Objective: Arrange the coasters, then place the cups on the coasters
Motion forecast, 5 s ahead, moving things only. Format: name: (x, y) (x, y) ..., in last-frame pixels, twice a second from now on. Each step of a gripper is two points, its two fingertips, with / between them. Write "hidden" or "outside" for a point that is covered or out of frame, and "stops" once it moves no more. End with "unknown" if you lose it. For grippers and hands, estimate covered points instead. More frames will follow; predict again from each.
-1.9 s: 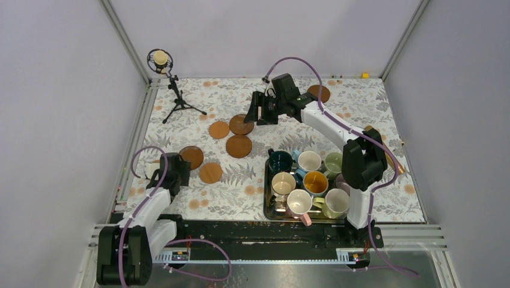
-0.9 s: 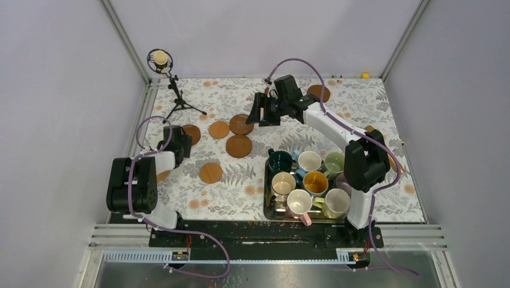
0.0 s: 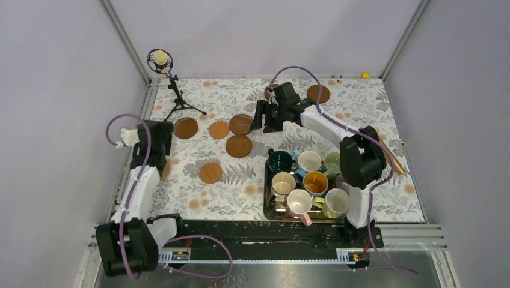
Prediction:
light orange wooden coaster: (159, 170) (159, 169) (159, 168) (158, 159) (158, 147) (158, 138) stops
robot's left gripper: (168, 141)/(169, 123) (155, 182)/(155, 161) (159, 186)/(159, 168) (158, 170)/(157, 158) (157, 157)/(157, 146) (161, 147)/(162, 136) (162, 143)/(164, 132) (171, 134)/(173, 123) (177, 131)/(180, 121) (186, 136)/(189, 126) (202, 147)/(208, 134)

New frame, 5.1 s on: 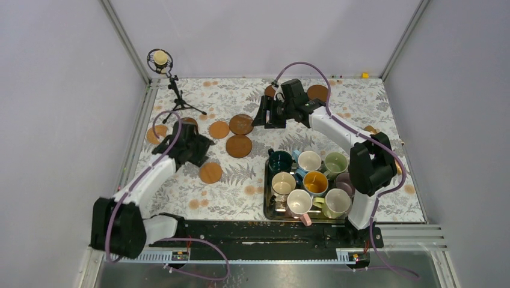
light orange wooden coaster: (210, 173) (210, 173) hidden hidden (194, 158) (192, 158) (192, 158) hidden (181, 148) stops
robot's left gripper: (208, 157)/(214, 144) (219, 176)/(224, 164) (219, 179)/(224, 170) (209, 166)/(211, 158) (199, 169)/(200, 160) (186, 171)/(187, 162) (198, 169)/(199, 158) (198, 161)/(198, 153) (181, 161)/(179, 154) (180, 153)/(180, 145) (186, 144)/(187, 136)

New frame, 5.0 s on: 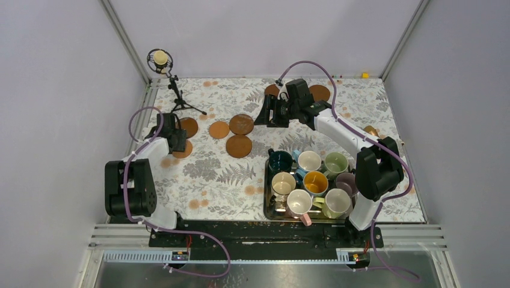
light orange wooden coaster: (181, 148) (175, 153) (165, 155) (161, 155) (160, 156) hidden (160, 156) hidden hidden hidden hidden
robot's left gripper: (185, 144)/(186, 136) (179, 152)/(179, 146) (168, 156)/(167, 150) (159, 156)/(158, 150) (174, 142)/(175, 132) (224, 136)/(229, 128) (235, 142)/(240, 135) (218, 154)/(224, 148) (237, 131)/(243, 125) (254, 140)/(260, 136) (254, 138)/(260, 134)
robot's right gripper: (255, 123)/(267, 125) (256, 123)/(268, 125) (256, 122)/(268, 125) (257, 122)/(269, 124) (257, 121)/(269, 123) (263, 113)/(276, 115) stops

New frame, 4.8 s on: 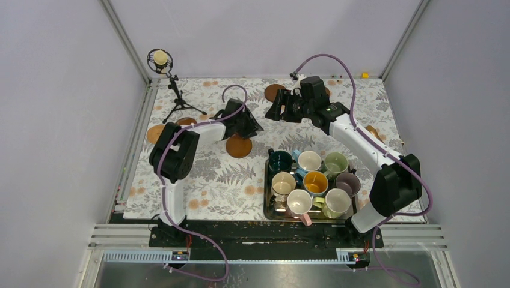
dark brown wooden coaster: (238, 146) (225, 152) (225, 152) (225, 152) (222, 152) (212, 153) (201, 152) hidden (192, 151) stops
robot's left gripper: (257, 134)/(263, 130) (239, 149)/(245, 145) (217, 151)/(224, 146) (233, 149)/(242, 145) (243, 149)/(251, 146) (232, 151)/(241, 148) (217, 153)/(225, 149) (204, 159)/(212, 154) (201, 154)/(208, 148) (211, 142)/(218, 136) (199, 149)/(205, 143)

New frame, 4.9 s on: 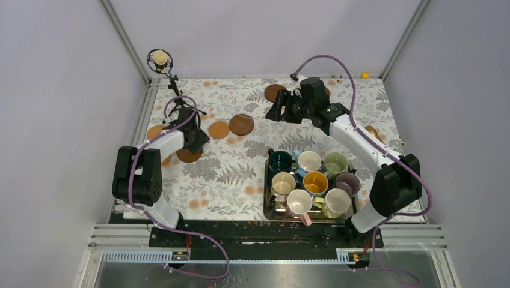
robot's left gripper: (201, 148)/(207, 142) (192, 151)/(198, 145) (205, 139)/(210, 134) (199, 145)/(204, 139) (202, 141)/(207, 135) (200, 145)/(205, 140) (199, 145)/(204, 139) (213, 128)/(227, 121) (214, 139)/(227, 134) stops
robot's right gripper: (267, 116)/(280, 117) (267, 116)/(280, 117) (267, 116)/(280, 117) (267, 116)/(280, 117) (267, 116)/(281, 117) (268, 115)/(281, 116) (269, 113)/(283, 114) (295, 73)/(307, 79) (328, 77)/(338, 87) (329, 84)/(336, 95) (328, 83)/(333, 94)

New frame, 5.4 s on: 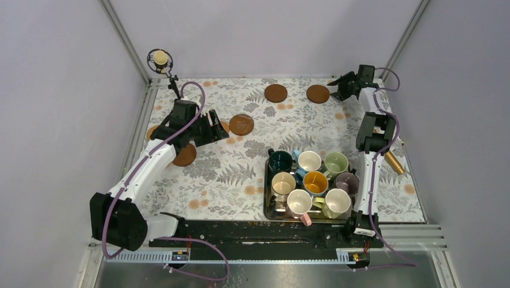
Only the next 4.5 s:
dark brown wooden coaster: (318, 94) (316, 93) (313, 92) (313, 92) (313, 92) (304, 94) (300, 95) stops
robot's right gripper: (328, 84)/(331, 93) (321, 91)/(325, 99) (317, 99)/(319, 102) (327, 65)/(328, 69) (325, 83)/(325, 85) (316, 88)/(317, 90) (302, 89)/(303, 91) (301, 88)/(302, 91) (313, 84)/(313, 86) (309, 89)/(310, 91)

